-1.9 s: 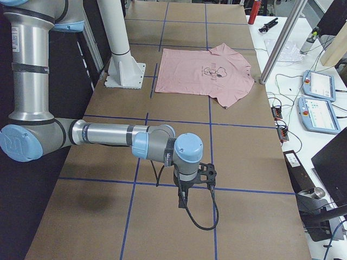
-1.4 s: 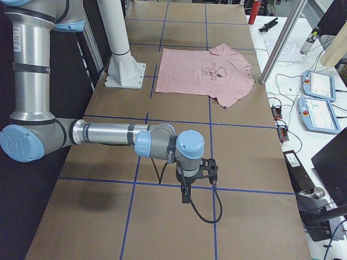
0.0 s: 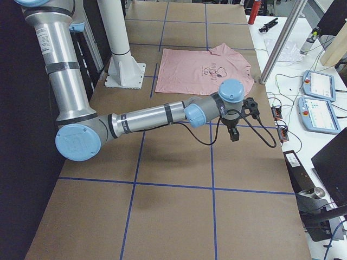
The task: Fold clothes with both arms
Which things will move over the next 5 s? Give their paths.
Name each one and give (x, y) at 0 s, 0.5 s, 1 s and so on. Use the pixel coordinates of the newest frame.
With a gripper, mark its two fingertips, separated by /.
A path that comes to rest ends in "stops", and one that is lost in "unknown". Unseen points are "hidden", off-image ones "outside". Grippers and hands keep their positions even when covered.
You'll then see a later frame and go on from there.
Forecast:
robot's left gripper: outside (224, 11)/(220, 15) (224, 16)/(220, 20) stops
robot's right gripper: (226, 122)/(233, 139) (233, 101)/(236, 114) (232, 96)/(232, 106) (227, 98)/(227, 106) (226, 102)/(226, 108) (226, 103)/(226, 108) (225, 104)/(225, 109) (226, 106)/(226, 107) (227, 96)/(227, 96) (224, 85)/(224, 85) (224, 81)/(224, 81)

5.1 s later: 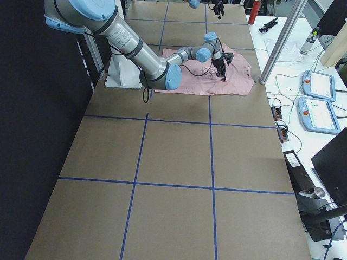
robot's left gripper: (223, 17)/(220, 21) (223, 18)/(220, 22) (225, 22)/(224, 27) (226, 34)/(227, 37) (225, 40)/(226, 44) (224, 43)/(224, 46) (224, 44)/(224, 47) (224, 46)/(224, 46) (226, 44)/(226, 45) (227, 49)/(227, 49) (226, 56)/(226, 57)
robot's right gripper: (224, 80)/(224, 80) (228, 70)/(226, 76) (233, 69)/(235, 78) (232, 78)/(235, 88) (232, 80)/(235, 90) (232, 81)/(236, 91) stops

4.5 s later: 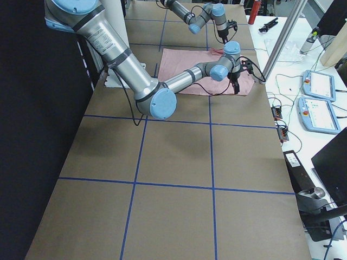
robot's left gripper: (227, 50)/(227, 50) (225, 56)/(226, 57) (217, 46)/(217, 51) (203, 41)/(202, 46) (182, 41)/(182, 45) (169, 48)/(169, 50) (166, 50)/(166, 52) stops
robot's right gripper: (232, 83)/(236, 93) (232, 83)/(235, 93) (220, 72)/(222, 83) (182, 62)/(181, 72) (161, 68)/(159, 78) (159, 71)/(156, 82) (159, 71)/(157, 82) (160, 71)/(157, 82) (160, 71)/(157, 82) (160, 71)/(157, 83) (159, 77)/(156, 87)

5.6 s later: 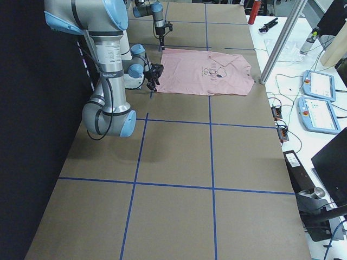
pink T-shirt: (204, 73) (204, 73) (204, 73) (204, 73) (201, 71) (193, 69) (191, 69) (196, 72) (200, 73) (202, 74) (204, 74)
robot's left gripper: (164, 51)/(164, 51) (164, 51)/(164, 51) (164, 51)/(164, 51) (164, 51)/(164, 51) (162, 47)/(162, 47) (160, 25)/(160, 25) (166, 23)/(165, 23) (181, 27)/(181, 27) (199, 31)/(199, 31) (212, 41)/(212, 41) (214, 45)/(214, 45)
robot's right gripper: (159, 85)/(156, 91) (160, 86)/(158, 92) (160, 87)/(158, 93) (160, 89)/(160, 89) (160, 82)/(160, 82) (155, 62)/(155, 62) (160, 59)/(160, 59) (189, 65)/(189, 65) (210, 73)/(210, 73) (220, 85)/(220, 85) (221, 89)/(221, 90)

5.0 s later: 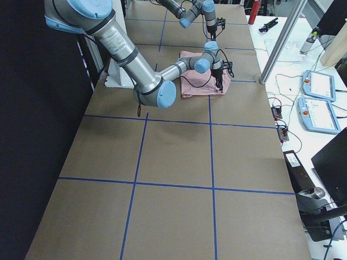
pink T-shirt: (204, 74) (204, 74) (204, 74) (204, 74) (204, 74) (204, 74) (204, 74) (208, 67) (212, 60) (215, 59) (218, 58)
robot's left gripper: (214, 45)/(214, 45) (210, 40)/(209, 44) (191, 41)/(191, 46) (186, 49)/(186, 53) (185, 52)/(185, 56) (184, 54)/(183, 56) (183, 54)/(183, 54) (195, 45)/(195, 45) (222, 39)/(222, 39) (234, 39)/(234, 39) (235, 28)/(233, 33)
robot's right gripper: (221, 89)/(221, 90) (221, 82)/(222, 90) (218, 84)/(221, 93) (218, 84)/(221, 93) (218, 84)/(221, 93) (218, 84)/(221, 93) (218, 84)/(222, 93) (218, 84)/(222, 93) (218, 84)/(221, 93) (218, 84)/(221, 93) (214, 71)/(215, 80)

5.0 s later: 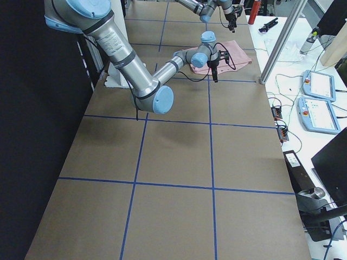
pink T-shirt: (218, 58) (218, 58) (218, 58) (218, 58) (218, 58) (218, 58) (210, 64) (203, 69) (196, 71) (192, 73) (192, 73)
robot's left gripper: (235, 29)/(233, 33) (235, 23)/(231, 30) (235, 23)/(231, 30) (234, 23)/(231, 30) (234, 23)/(231, 30) (234, 23)/(231, 30) (234, 23)/(231, 30) (234, 23)/(231, 30) (234, 23)/(231, 30) (229, 26)/(227, 31) (198, 36)/(198, 39)
robot's right gripper: (215, 72)/(216, 82) (205, 63)/(204, 69) (202, 66)/(201, 71) (201, 69)/(200, 73) (198, 69)/(198, 73) (198, 72)/(198, 72) (195, 73)/(195, 73) (175, 81)/(175, 81) (163, 77)/(163, 79) (164, 67)/(165, 76) (168, 67)/(169, 77)

